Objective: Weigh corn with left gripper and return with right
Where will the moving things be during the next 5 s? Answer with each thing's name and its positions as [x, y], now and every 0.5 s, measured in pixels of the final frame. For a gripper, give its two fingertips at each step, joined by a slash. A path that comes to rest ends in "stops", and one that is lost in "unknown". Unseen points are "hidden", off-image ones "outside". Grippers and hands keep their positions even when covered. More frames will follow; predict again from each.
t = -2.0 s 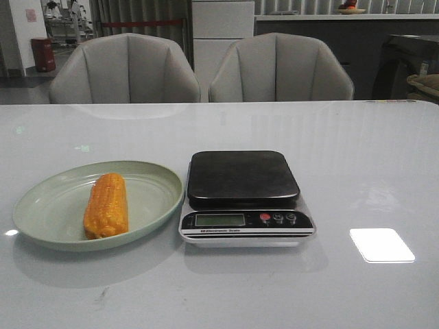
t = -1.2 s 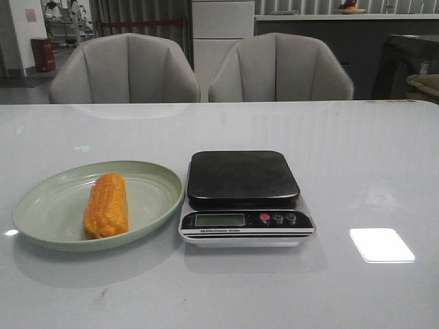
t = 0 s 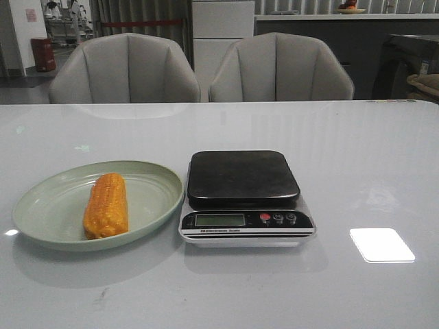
orange corn cob: [106, 206] [106, 206] [104, 208] [103, 208] [175, 148] [238, 159] [253, 163] [235, 163] [237, 164] stops
robot's left gripper: outside outside [70, 182]/[124, 180] [101, 240]/[135, 239] [180, 163]/[206, 161] [242, 187]/[270, 186] [236, 166]/[284, 163] [184, 66]/[227, 61] outside outside outside

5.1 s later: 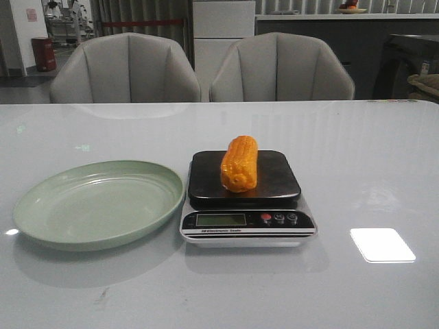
orange corn cob: [239, 164] [240, 164] [241, 164] [241, 164] [241, 164] [234, 158] [187, 143] [106, 176] [96, 191] [87, 205] [84, 208]
robot's right gripper: outside outside outside [339, 17]/[400, 34] [210, 76]/[262, 83] [216, 174]/[265, 177] [156, 153]/[194, 159] [73, 211]/[117, 216] [61, 188]/[117, 193] [129, 76]/[183, 77] outside

